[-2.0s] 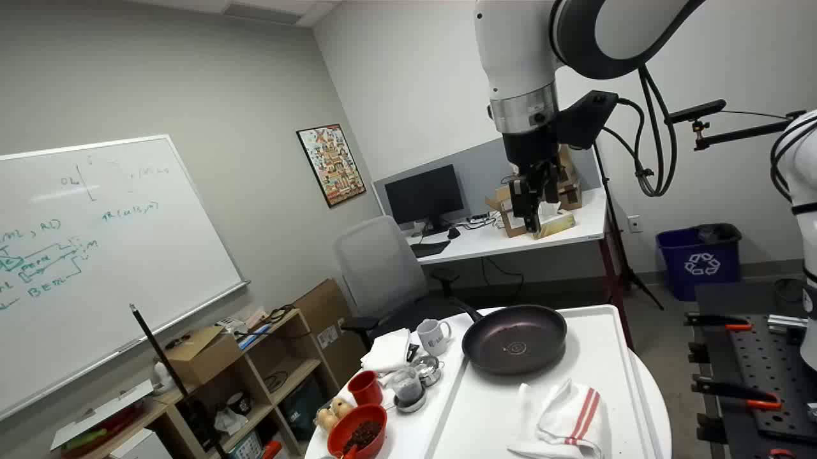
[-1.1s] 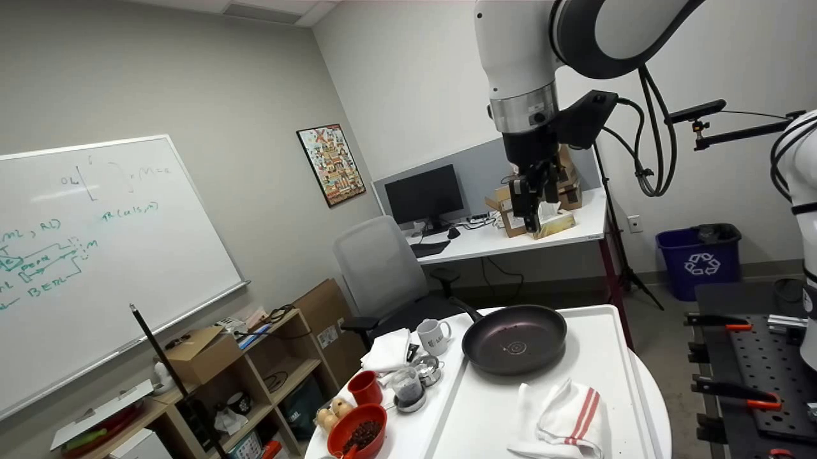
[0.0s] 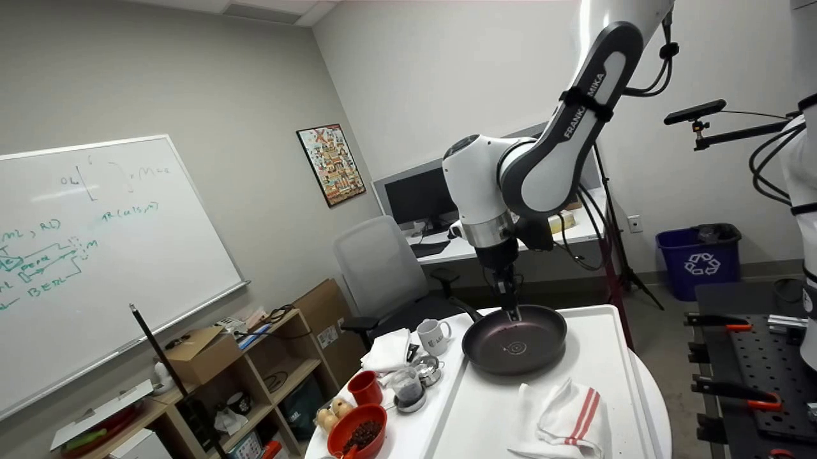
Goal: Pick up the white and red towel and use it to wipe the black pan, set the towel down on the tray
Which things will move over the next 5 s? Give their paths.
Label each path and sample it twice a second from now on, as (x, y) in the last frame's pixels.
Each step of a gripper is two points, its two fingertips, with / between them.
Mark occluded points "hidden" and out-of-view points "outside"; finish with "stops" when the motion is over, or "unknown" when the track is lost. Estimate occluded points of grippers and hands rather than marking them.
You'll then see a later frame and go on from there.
gripper: (513, 292)/(514, 319) (523, 314)/(541, 339) (531, 313)/(560, 335) (529, 312)/(557, 333) (516, 346)/(544, 361) (513, 378)/(542, 389) (527, 396)/(558, 406) (539, 395)/(572, 407) (539, 407)/(575, 420) (544, 415)/(564, 423) (550, 420)/(554, 422)

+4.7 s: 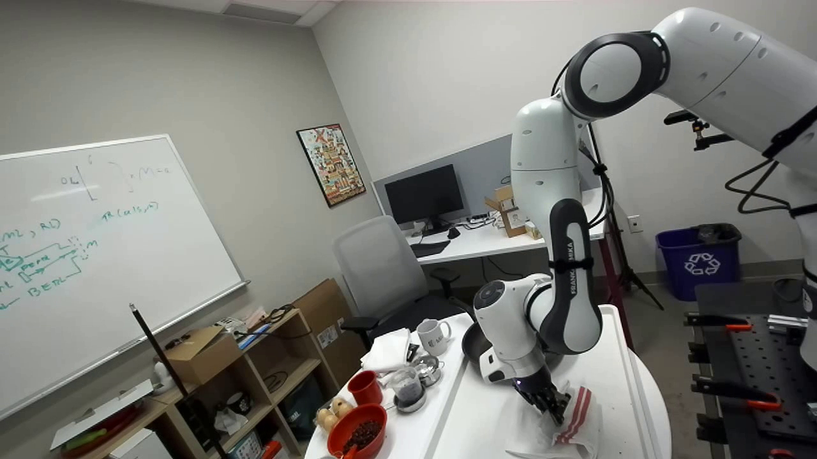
white towel with red stripes: (555, 425) (544, 425) (526, 417) (501, 399) (503, 402) (512, 424) (507, 427) (501, 427) (495, 424) (492, 417) (493, 417)
gripper: (548, 418)/(558, 422) (545, 419)/(549, 421) (512, 397)/(516, 399) (482, 366)/(483, 368) (487, 370)/(488, 373) (504, 406)/(505, 409) (497, 411)/(498, 414) (484, 409)/(486, 412) (483, 407)/(484, 410) (471, 390)/(472, 393) (476, 387)/(477, 390)

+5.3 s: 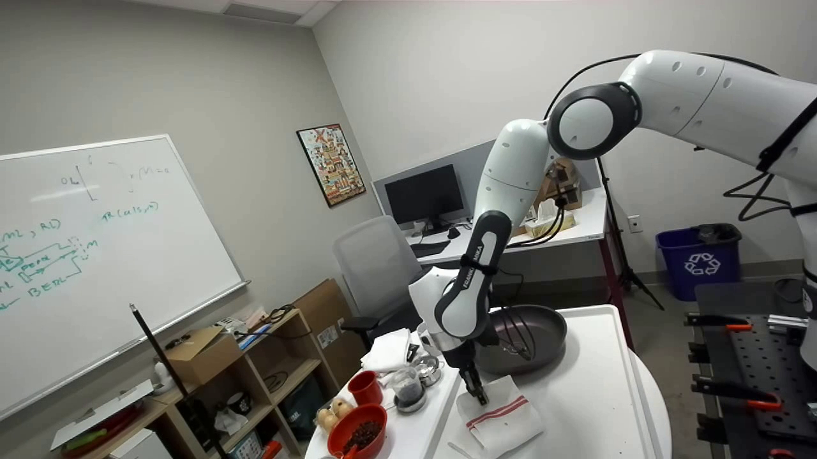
gripper: (483, 399)/(484, 402) (482, 407)/(483, 410) (475, 401)/(479, 415) (472, 392)/(480, 416) (477, 406)/(487, 431) (468, 406)/(485, 435) (477, 403)/(497, 432) (498, 413)/(521, 442) (508, 420)/(533, 450) (511, 419)/(535, 449) (511, 414)/(536, 443)

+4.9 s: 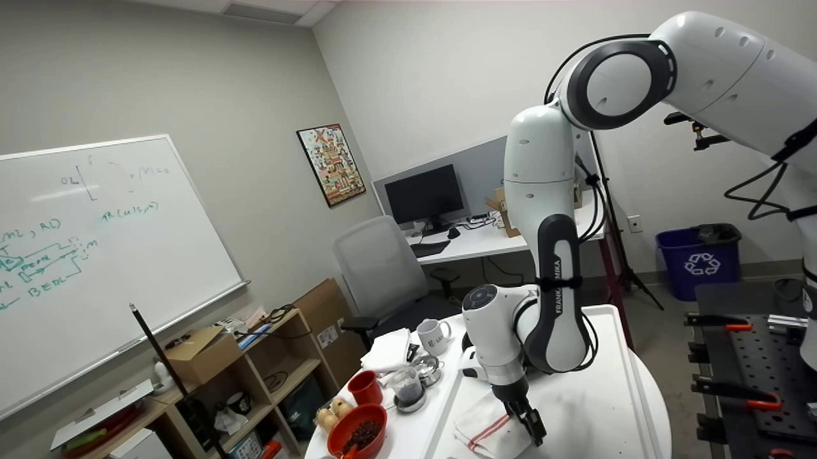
white towel with red stripes: (495, 430) (495, 430) (497, 432) (493, 432) (488, 428) (473, 393) (458, 358) (450, 329) (454, 310) (470, 308) (484, 316)
gripper: (511, 414)/(535, 443) (515, 414)/(541, 443) (520, 420)/(537, 439) (522, 425)/(526, 430) (515, 424)/(519, 428) (481, 387)/(484, 392) (461, 334)/(462, 338) (467, 307)/(467, 311) (470, 292)/(468, 294) (483, 286)/(481, 287) (498, 303)/(495, 304)

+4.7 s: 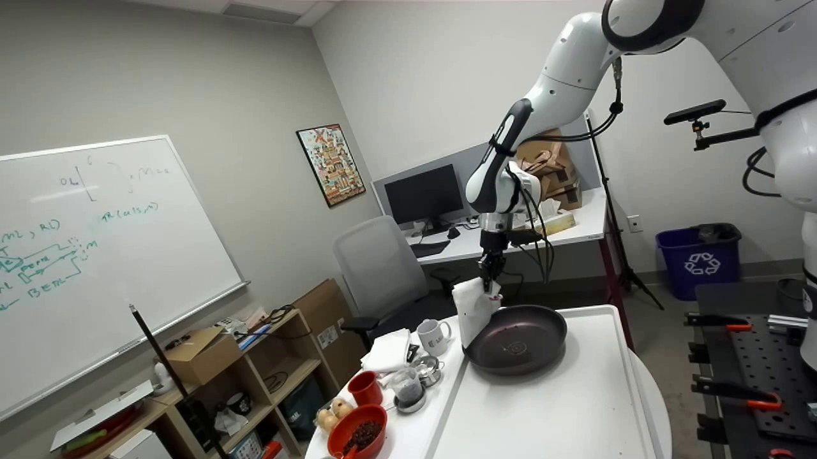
white towel with red stripes: (476, 310) (487, 319) (498, 329) (511, 334) (520, 338) (523, 342) (523, 343) (522, 344) (520, 343) (516, 339) (512, 337)
gripper: (490, 292)/(488, 293) (501, 307)/(498, 308) (515, 316)/(512, 318) (528, 320)/(525, 321) (540, 327)/(538, 329) (542, 332)/(539, 334) (541, 332)/(539, 334) (541, 334)/(538, 337) (537, 339)/(535, 342) (532, 336)/(529, 339) (531, 325)/(528, 328)

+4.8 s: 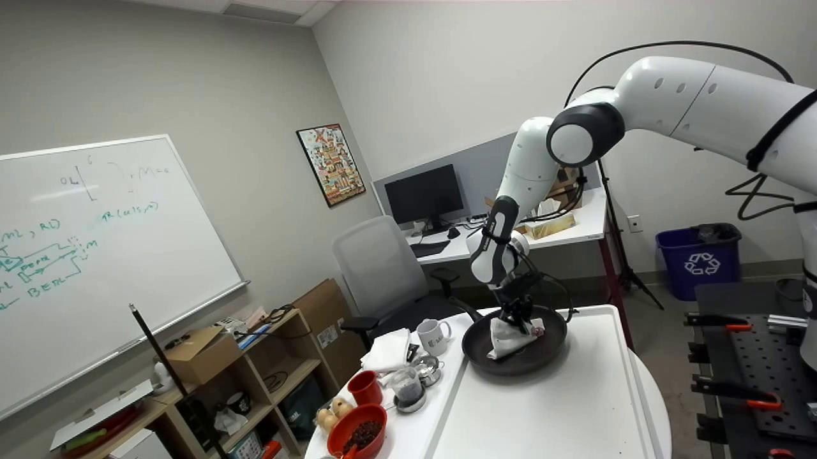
white towel with red stripes: (513, 337) (511, 338) (509, 340) (507, 342) (505, 352) (504, 359) (503, 363) (507, 362) (512, 358) (515, 348) (518, 341)
gripper: (531, 330)/(528, 333) (532, 320)/(529, 323) (528, 326)/(525, 329) (522, 337)/(521, 340) (526, 353)/(527, 357) (530, 363)/(531, 367) (531, 374)/(533, 377) (533, 365)/(533, 367) (534, 356)/(534, 358) (536, 334)/(536, 337) (539, 322)/(538, 324)

